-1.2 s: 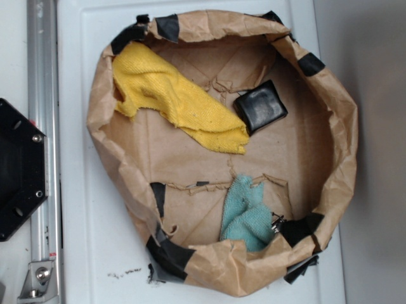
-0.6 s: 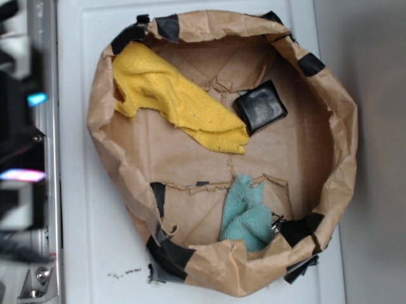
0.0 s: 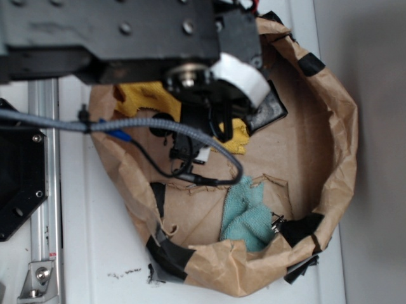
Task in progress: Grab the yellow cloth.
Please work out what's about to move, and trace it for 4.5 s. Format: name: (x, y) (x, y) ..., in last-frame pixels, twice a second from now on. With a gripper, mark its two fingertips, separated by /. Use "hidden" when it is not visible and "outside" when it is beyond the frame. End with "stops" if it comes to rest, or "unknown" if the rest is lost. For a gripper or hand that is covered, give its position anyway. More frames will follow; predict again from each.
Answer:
yellow cloth: (177, 98) (177, 98) (177, 98) (177, 98) (177, 98) (178, 99) (178, 100) (178, 101) (180, 102) (189, 110)
black robot gripper: (204, 71)/(195, 132) (194, 73)/(179, 121) (185, 75)/(163, 110) (209, 75)/(206, 137) (195, 72)/(194, 140) (186, 75)/(180, 130) (187, 85)/(182, 121) (188, 96)/(185, 113) (186, 101)/(185, 114) (187, 103)/(187, 118)

